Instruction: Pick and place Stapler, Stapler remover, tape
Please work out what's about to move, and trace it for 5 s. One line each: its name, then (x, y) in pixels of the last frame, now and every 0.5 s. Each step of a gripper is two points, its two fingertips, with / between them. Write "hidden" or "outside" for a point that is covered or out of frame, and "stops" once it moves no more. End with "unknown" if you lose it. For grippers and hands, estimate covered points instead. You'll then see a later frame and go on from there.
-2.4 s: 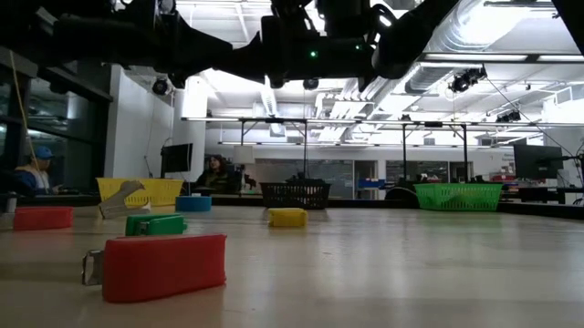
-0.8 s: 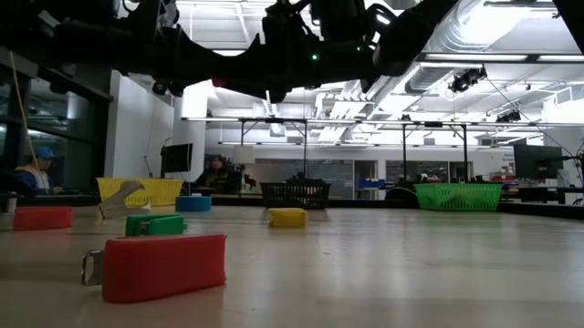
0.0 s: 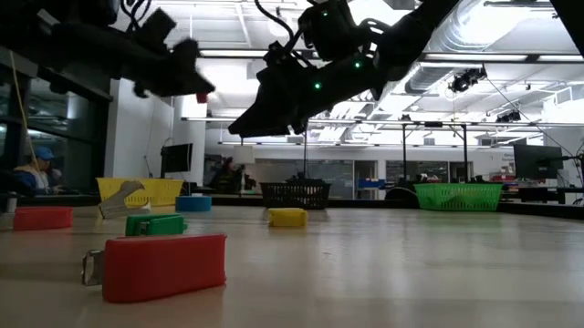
small red stapler: (202, 93) (174, 135) (165, 154) (162, 168) (160, 180) hidden hidden hidden hidden hidden hidden
robot's left gripper: (206, 92)/(209, 91) (174, 133)/(179, 133) (155, 156)/(160, 155) (161, 166)/(167, 166) (161, 177)/(168, 177) (159, 178)/(170, 178) (180, 172)/(190, 171) (193, 174)/(201, 170) (196, 169)/(204, 167) (183, 192)/(191, 190) (182, 198)/(190, 197)
robot's right gripper: (231, 129)/(240, 133) (231, 129)/(240, 132) (231, 128)/(240, 132) (231, 128)/(240, 132) (231, 129)/(241, 133) (232, 130)/(241, 133) (235, 136)/(244, 139) (241, 146)/(250, 148) stops

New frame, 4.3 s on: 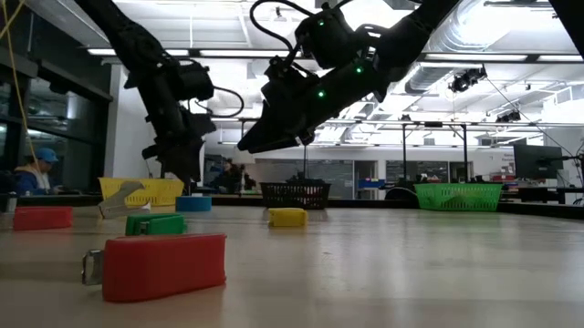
blue tape roll: (193, 203) (192, 203) (190, 203) (190, 199) (209, 168) (226, 129) (231, 109) (241, 81) (252, 52) (267, 44) (282, 42)
robot's left gripper: (187, 184)/(195, 182) (182, 197)/(190, 196) (173, 202)/(180, 200) (176, 201)/(177, 201) (205, 171)/(206, 171) (229, 118)/(229, 117) (231, 110)/(231, 109) (244, 96)/(244, 95) (263, 63)/(264, 62) (276, 45)/(276, 44) (286, 52)/(287, 51)
robot's right gripper: (241, 146)/(250, 149) (240, 146)/(250, 149) (241, 146)/(250, 149) (241, 146)/(250, 149) (244, 151)/(253, 152) (237, 135)/(246, 135) (231, 108)/(239, 111) (229, 85)/(233, 91) (239, 42)/(245, 51) (255, 14)/(261, 25) (287, 18)/(294, 28)

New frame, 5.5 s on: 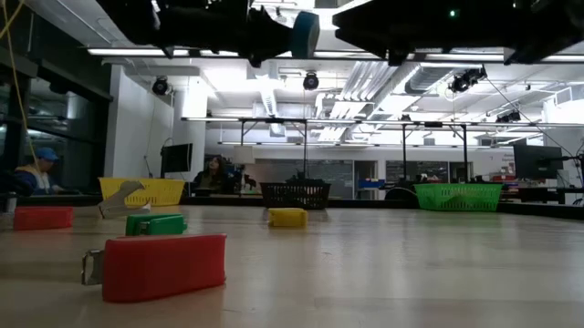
blue tape roll: (305, 35) (314, 28) (320, 25) (320, 28) (320, 36) (321, 49) (345, 85) (388, 130) (414, 141) (435, 143) (455, 145)
robot's left gripper: (308, 41)/(309, 40) (321, 33)/(321, 31) (322, 34)/(322, 33) (322, 34)/(323, 33) (322, 44)/(323, 42) (320, 59)/(322, 54) (294, 77)/(304, 73) (276, 105)/(285, 106) (267, 109)/(276, 112) (254, 94)/(263, 95) (247, 90)/(256, 91)
robot's right gripper: (330, 19)/(334, 31) (324, 13)/(327, 22) (321, 22)/(325, 27) (320, 20)/(321, 22) (304, 37)/(306, 38) (304, 47)/(305, 48) (320, 84)/(322, 84) (373, 137)/(376, 137) (419, 162)/(422, 162) (432, 157)/(435, 157) (445, 143)/(448, 143)

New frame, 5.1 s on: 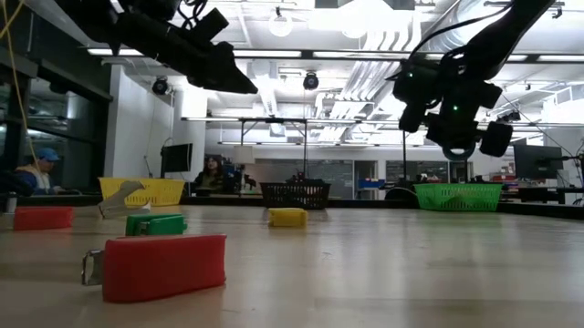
blue tape roll: (459, 146) (461, 154) (463, 162) (465, 169) (466, 174) (468, 178) (468, 181) (468, 184) (467, 181) (472, 186) (474, 187)
robot's right gripper: (444, 143)/(447, 144) (445, 154)/(449, 155) (461, 166)/(465, 168) (455, 163)/(458, 164) (454, 175)/(458, 177) (449, 169)/(464, 173) (446, 169)/(464, 174) (443, 176)/(461, 181) (442, 163)/(460, 168) (449, 171)/(468, 174) (457, 173)/(476, 175)

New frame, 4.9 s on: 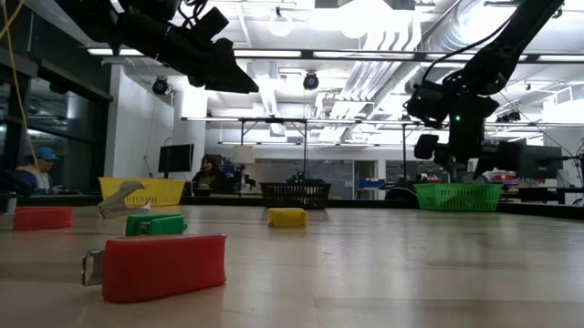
robot's left gripper: (249, 90)/(258, 89) (249, 90)/(258, 89) (248, 91)/(257, 91) (236, 95)/(245, 96) (196, 100)/(204, 97) (158, 130)/(164, 120) (148, 135)/(155, 127) (159, 129)/(168, 121) (128, 157)/(141, 151) (105, 168)/(119, 163) (93, 176)/(105, 175)
robot's right gripper: (455, 173)/(474, 176) (454, 173)/(474, 175) (453, 174)/(473, 175) (447, 145)/(467, 145) (429, 116)/(445, 114) (405, 106)/(416, 105) (386, 94)/(389, 96) (361, 108)/(358, 109) (352, 105)/(350, 105) stops

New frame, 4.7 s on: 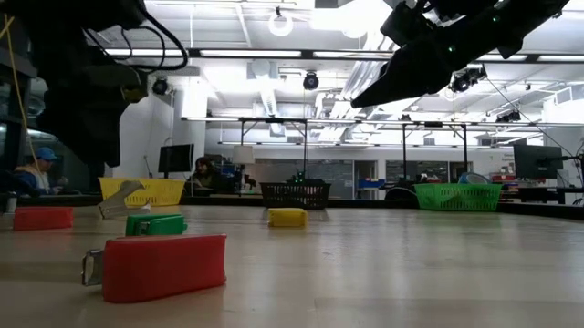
gray staple remover: (123, 201) (123, 201) (123, 201) (130, 198) (136, 195) (174, 173) (230, 142) (266, 129) (280, 155) (285, 170) (284, 177)
robot's left gripper: (101, 166)/(115, 161) (91, 190)/(102, 192) (113, 200)/(123, 204) (116, 201)/(123, 204) (120, 201)/(122, 202) (199, 165)/(201, 165) (256, 136)/(259, 135) (263, 137)/(265, 136) (281, 162)/(284, 161) (279, 174)/(282, 174) (277, 176)/(280, 176)
robot's right gripper: (353, 105)/(351, 106) (353, 105)/(351, 107) (353, 107)/(352, 108) (353, 106)/(352, 107) (353, 107)/(352, 108) (353, 108)/(353, 109) (353, 110)/(355, 110) (353, 114)/(356, 112) stops

